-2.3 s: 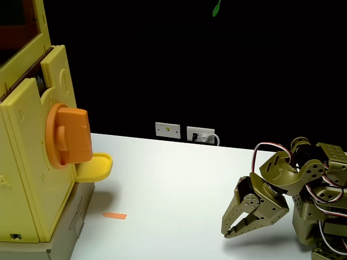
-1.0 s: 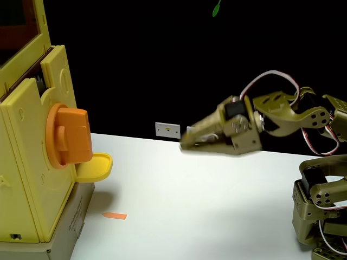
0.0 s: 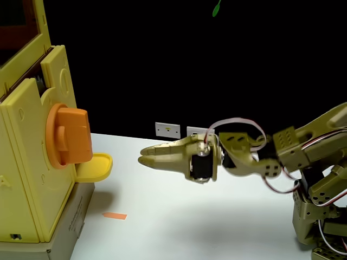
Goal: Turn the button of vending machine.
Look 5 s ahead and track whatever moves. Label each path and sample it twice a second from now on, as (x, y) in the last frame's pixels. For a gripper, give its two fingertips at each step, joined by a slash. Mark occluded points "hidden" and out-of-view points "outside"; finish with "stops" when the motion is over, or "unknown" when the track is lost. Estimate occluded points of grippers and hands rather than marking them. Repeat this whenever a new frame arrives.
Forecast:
gripper: (140, 147)/(139, 150) (124, 134)/(116, 147) (104, 132)/(86, 145) (80, 134)/(69, 141) (77, 133)/(74, 136) (79, 135)/(76, 136) (77, 139)/(76, 135) (79, 138)/(80, 131) (81, 136)/(83, 134) (81, 149)/(85, 144) (119, 152)/(121, 142)

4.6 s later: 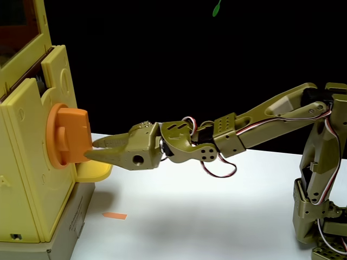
gripper: (83, 152)/(87, 146) (130, 146)/(132, 134) (163, 143)/(150, 122) (144, 138)/(132, 149) (114, 125)/(97, 136) (90, 131)/(77, 140) (77, 126)/(69, 132) (76, 130)/(74, 132) (76, 130)/(74, 132) (77, 129)/(76, 126) (80, 126)/(81, 119)

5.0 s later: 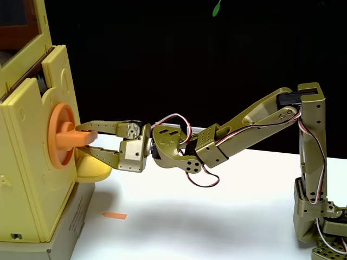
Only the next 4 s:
translucent toy capsule: hidden hidden (94, 161) (84, 159) (72, 159) (71, 159) (74, 159) (77, 159) (78, 159)
gripper: (80, 126)/(81, 119) (81, 126)/(84, 124) (82, 129)/(84, 126) (85, 125)/(89, 121) (107, 132)/(113, 125) (144, 125)/(147, 113) (172, 141)/(173, 135) (185, 179)/(185, 179) (206, 211)/(206, 211)

